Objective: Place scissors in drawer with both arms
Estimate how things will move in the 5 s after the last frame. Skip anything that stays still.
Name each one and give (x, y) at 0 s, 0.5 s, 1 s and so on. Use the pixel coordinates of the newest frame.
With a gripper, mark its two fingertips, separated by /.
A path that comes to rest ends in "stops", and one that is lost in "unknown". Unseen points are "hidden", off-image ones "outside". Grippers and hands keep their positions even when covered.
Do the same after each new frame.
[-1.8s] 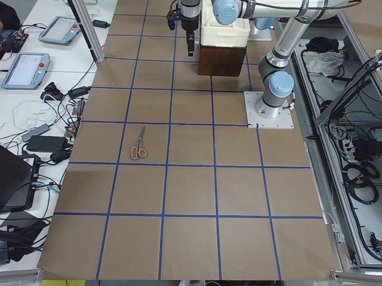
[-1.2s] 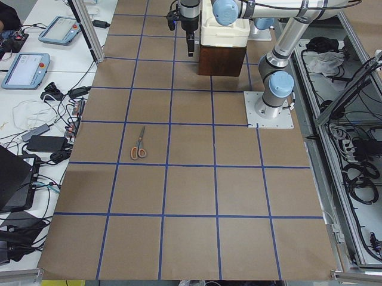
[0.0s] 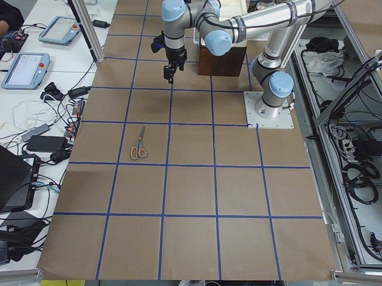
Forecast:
robot's left gripper: (172, 83)/(181, 71) (161, 102)/(175, 92) (151, 118)/(167, 111) (141, 129)/(158, 126) (137, 138)/(154, 137) (135, 144)/(151, 143) (134, 145)/(150, 144) (133, 144)/(149, 144) (134, 144)/(148, 144) (136, 145)/(145, 145) (137, 142)/(143, 142)
robot's right gripper: (185, 13)/(176, 8) (186, 24)/(174, 21) (189, 30)/(176, 29) (190, 35)/(177, 36) (190, 35)/(177, 37) (194, 34)/(181, 37) stops

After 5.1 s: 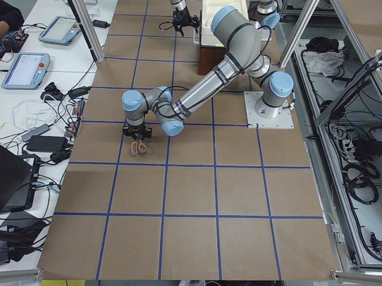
orange-handled scissors: (138, 142) (141, 126) (145, 111) (147, 103) (148, 101) (149, 102) (149, 103) stops
wooden drawer with white handle: (212, 39) (212, 39) (212, 39) (212, 39) (212, 39) (212, 39) (211, 39) (209, 39) (205, 39) (201, 39) (197, 39)
robot's left gripper: (136, 140)/(143, 140) (139, 125)/(146, 126) (144, 109)/(151, 110) (146, 101)/(153, 102) (147, 101)/(154, 102) (148, 102)/(155, 103) (148, 103)/(155, 104) stops
robot's right gripper: (196, 34)/(184, 37) (195, 35)/(182, 38) (196, 35)/(184, 38) (197, 35)/(184, 38) (196, 36)/(183, 39) (196, 37)/(183, 40) (194, 37)/(181, 40) (191, 37)/(178, 40) (187, 38)/(173, 39) (182, 40)/(169, 41) (180, 39)/(166, 40)

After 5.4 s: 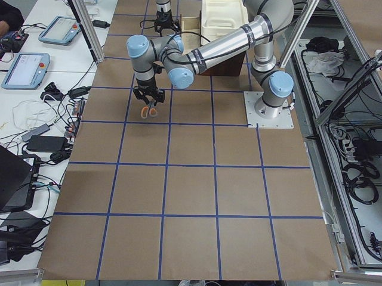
orange-handled scissors: (149, 105) (149, 105) (150, 105) (150, 105) (150, 105) (150, 104) (150, 99) (153, 79) (156, 59) (165, 49) (173, 43)
wooden drawer with white handle: (194, 39) (191, 39) (189, 39) (187, 39) stops
robot's left gripper: (149, 105)/(156, 106) (149, 106)/(156, 106) (149, 106)/(156, 106) (150, 106)/(157, 106) (150, 106)/(157, 106) (150, 105)/(157, 106) (149, 101)/(156, 102) (149, 84)/(156, 85) (156, 59)/(162, 61) (166, 43)/(171, 45) (176, 39)/(181, 40)
robot's right gripper: (176, 39)/(162, 39) (172, 38)/(159, 38) (169, 39)/(155, 39) (167, 41)/(154, 40) (168, 39)/(154, 38) (170, 33)/(157, 31) (171, 11)/(161, 6) outside outside outside outside

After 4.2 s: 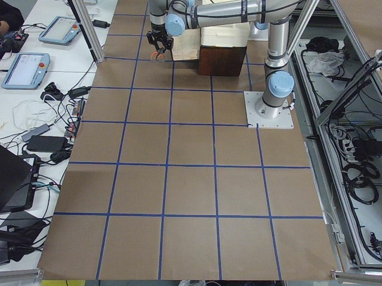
orange-handled scissors: (159, 52) (167, 47) (175, 41) (182, 38) (184, 40) (185, 43) stops
robot's left gripper: (158, 53)/(164, 54) (169, 41)/(175, 43) (177, 37)/(183, 39) (181, 38)/(187, 40) (183, 39)/(188, 40) (184, 38)/(189, 40) (181, 36)/(192, 38) (177, 31)/(188, 31) (168, 30)/(177, 25) (163, 42)/(168, 31) (166, 55)/(167, 43)

